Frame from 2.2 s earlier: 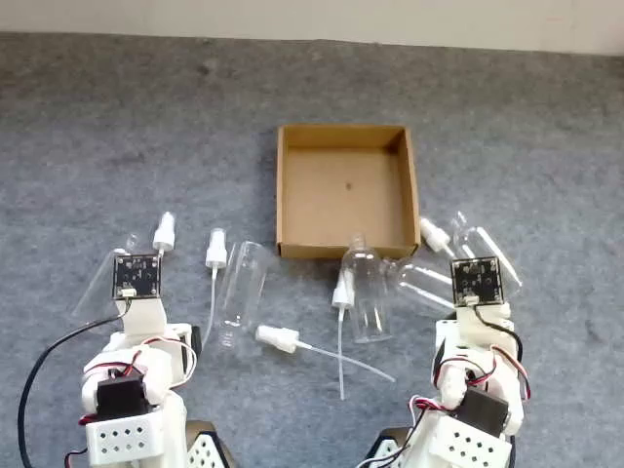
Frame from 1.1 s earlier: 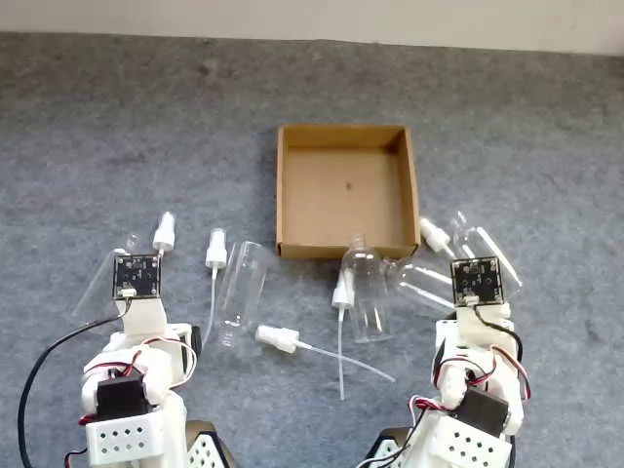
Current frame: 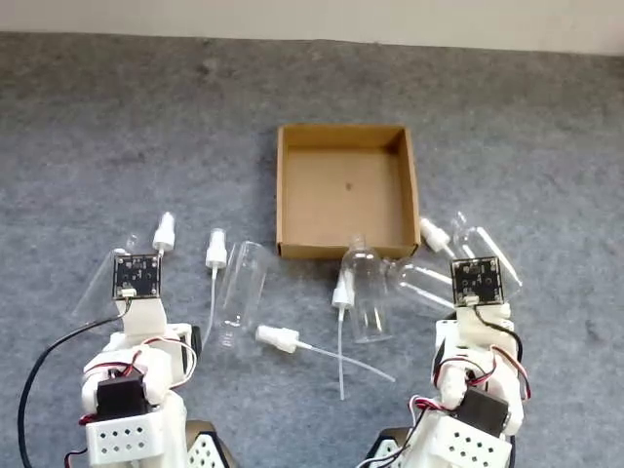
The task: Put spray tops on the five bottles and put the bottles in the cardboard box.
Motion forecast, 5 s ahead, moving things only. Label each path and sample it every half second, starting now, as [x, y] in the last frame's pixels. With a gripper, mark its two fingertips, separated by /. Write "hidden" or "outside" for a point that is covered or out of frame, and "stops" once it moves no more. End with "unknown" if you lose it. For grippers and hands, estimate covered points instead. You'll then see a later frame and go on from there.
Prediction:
clear plastic bottle: [487, 256] [487, 256] [487, 256] [487, 256] [487, 257] [483, 258] [493, 257] [530, 252] [558, 246] [553, 246] [539, 250]
left gripper: [144, 312]/[152, 312] [144, 312]/[152, 312] [158, 312]/[166, 312] [166, 312]/[174, 313] [166, 312]/[174, 313] [166, 312]/[174, 313] [166, 312]/[174, 313] [163, 308]/[171, 309] [140, 281]/[150, 284] [116, 232]/[131, 239] [172, 213]/[197, 217]
right gripper: [468, 312]/[476, 313] [468, 312]/[476, 313] [468, 312]/[476, 313] [463, 303]/[471, 304] [473, 280]/[484, 280] [487, 240]/[510, 234] [483, 255]/[516, 243] [507, 259]/[545, 249] [534, 251]/[572, 249] [530, 252]/[568, 248] [518, 257]/[557, 248]

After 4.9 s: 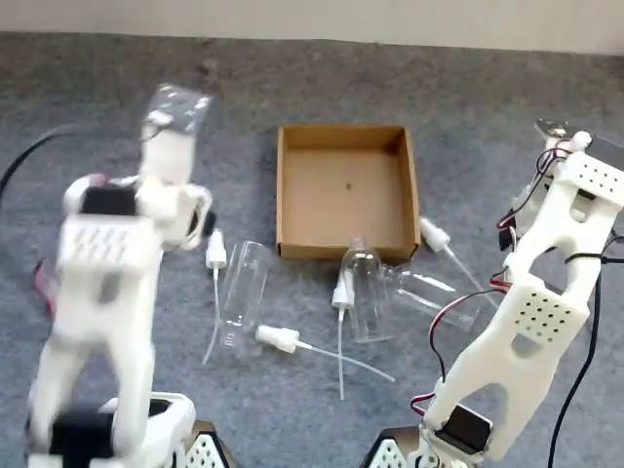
clear plastic bottle: [540, 250] [534, 252] [534, 252] [534, 252] [532, 252] [530, 252] [528, 252] [531, 245] [544, 221] hidden hidden
white spray top with tube: [215, 276] [214, 277] [207, 277] [200, 261] [200, 267] [200, 273] [200, 274] [200, 274] [197, 257] [182, 189] [171, 181]
left gripper: [166, 203]/[189, 207] [192, 247]/[220, 250] [203, 252]/[223, 256] [198, 239]/[217, 243] [199, 244]/[218, 248] [201, 250]/[219, 253] [201, 251]/[219, 254] [201, 251]/[219, 254] [196, 232]/[215, 235] [172, 156]/[195, 158] [148, 156]/[180, 151]
right gripper: [520, 255]/[558, 247] [514, 260]/[554, 251] [514, 260]/[554, 251] [513, 259]/[553, 249] [508, 253]/[549, 242] [504, 247]/[546, 235] [504, 250]/[545, 238] [509, 246]/[548, 236] [512, 200]/[552, 197] [450, 147]/[492, 142] [358, 207]/[397, 191]

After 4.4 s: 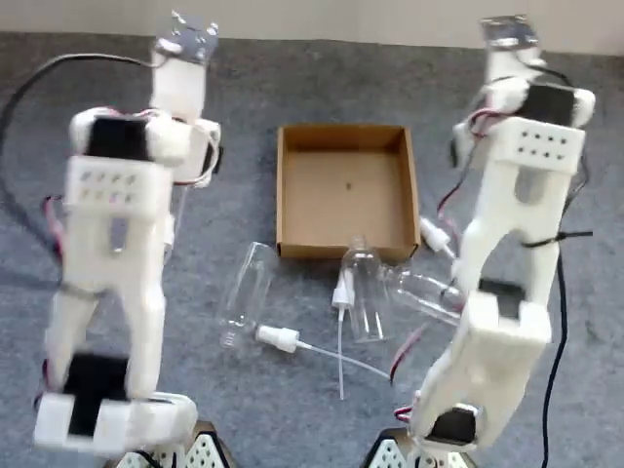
clear plastic bottle: hidden hidden [289, 280] [284, 286] [279, 286] [276, 286] [276, 286] [276, 286] [292, 277] [301, 277] [297, 281]
white spray top with tube: [184, 190] [173, 183] [162, 176] [164, 183] [171, 203] [172, 215] [173, 214] [186, 214] [224, 222] [211, 220] [181, 215]
left gripper: [176, 156]/[198, 159] [153, 156]/[183, 152] [129, 156]/[168, 145] [125, 169]/[165, 152] [132, 191]/[172, 174] [131, 204]/[172, 188] [132, 204]/[172, 186] [146, 200]/[185, 187] [189, 205]/[231, 197] [172, 204]/[216, 194] [138, 201]/[180, 187]
right gripper: [468, 135]/[511, 133] [376, 195]/[416, 181] [284, 255]/[322, 230] [246, 286]/[280, 254] [240, 281]/[276, 251] [237, 279]/[274, 250] [237, 279]/[274, 250] [237, 279]/[274, 250] [250, 266]/[288, 238] [257, 262]/[296, 235] [256, 269]/[293, 241]

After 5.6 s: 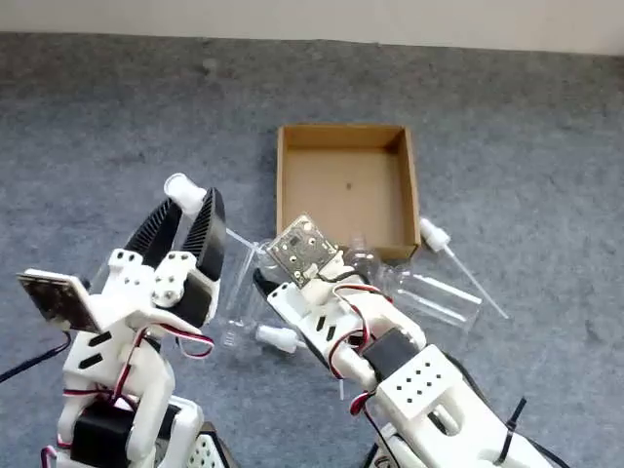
clear plastic bottle: [297, 281] [298, 273] [298, 271] [298, 269] [298, 267] [311, 255] [316, 203] [290, 166] [284, 192] [297, 173] [308, 133]
white spray top with tube: [210, 217] [258, 233] [266, 236] [273, 239] [280, 242] [294, 230] [305, 175] [280, 135] [275, 158] [296, 141] [310, 106]
left gripper: [173, 198]/[214, 187] [222, 211]/[266, 211] [215, 198]/[260, 201] [208, 185]/[254, 190] [201, 173]/[248, 180] [195, 180]/[238, 188] [193, 199]/[248, 214] [200, 218]/[279, 236] [210, 222]/[295, 239] [193, 221]/[264, 232] [162, 216]/[214, 215]
right gripper: [256, 269]/[293, 241] [266, 263]/[301, 239] [262, 257]/[299, 234] [258, 251]/[297, 228] [254, 245]/[294, 223] [270, 234]/[311, 213] [278, 187]/[323, 172] [256, 161]/[302, 147] [253, 182]/[299, 170] [270, 153]/[314, 148] [287, 114]/[327, 112]

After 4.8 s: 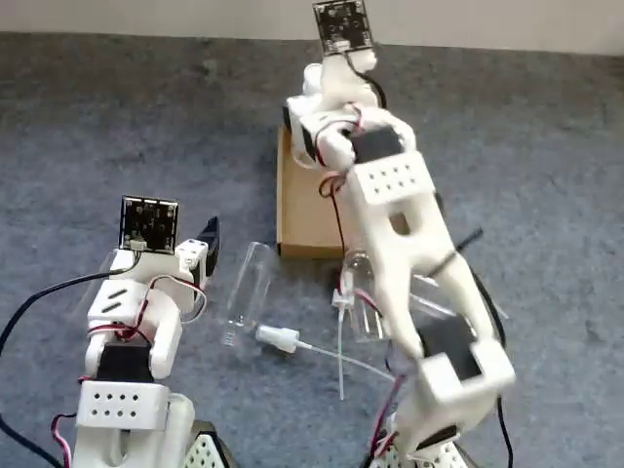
clear plastic bottle: [310, 132] [306, 136] [306, 139] [305, 142] stops
white spray top with tube: [312, 103] [307, 110] [307, 114] [307, 117] hidden hidden hidden [307, 119] stops
clear plastic bottle: [431, 294] [431, 294] [431, 294] [431, 294] [431, 294] [431, 294] [431, 294] [431, 294] [431, 294] [431, 294] [420, 303]
right gripper: [289, 111]/[329, 109] [284, 119]/[325, 116] [284, 125]/[325, 121] [285, 131]/[326, 127] [282, 134]/[331, 127] [279, 121]/[333, 113] [287, 94]/[343, 87] [332, 96]/[390, 90] [430, 198]/[479, 182] [409, 305]/[448, 277] [403, 314]/[431, 286]

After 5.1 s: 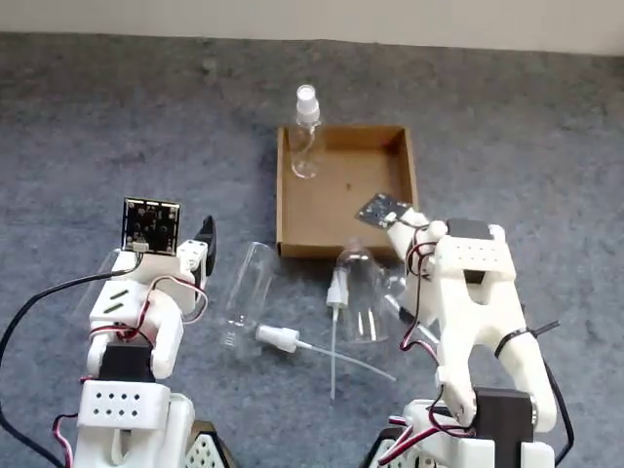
clear plastic bottle: [417, 305] [434, 283] [551, 265] [535, 276] [519, 286] [510, 295] [513, 302] [517, 305] [520, 306] [527, 303] [531, 301]
white spray top with tube: [335, 315] [322, 313] stops
left gripper: [162, 216]/[211, 215] [162, 216]/[211, 215] [162, 216]/[211, 215] [161, 224]/[207, 226] [160, 231]/[203, 237] [159, 236]/[201, 244] [159, 236]/[201, 244] [153, 237]/[194, 243] [143, 239]/[183, 243] [140, 233]/[175, 234] [138, 230]/[170, 228]
right gripper: [402, 316]/[428, 288] [423, 298]/[450, 267] [527, 274]/[568, 257] [509, 276]/[550, 260] [492, 278]/[532, 262] [483, 282]/[523, 266] [487, 289]/[527, 274] [488, 280]/[533, 265] [488, 258]/[540, 245] [501, 269]/[549, 256] [508, 275]/[554, 263]

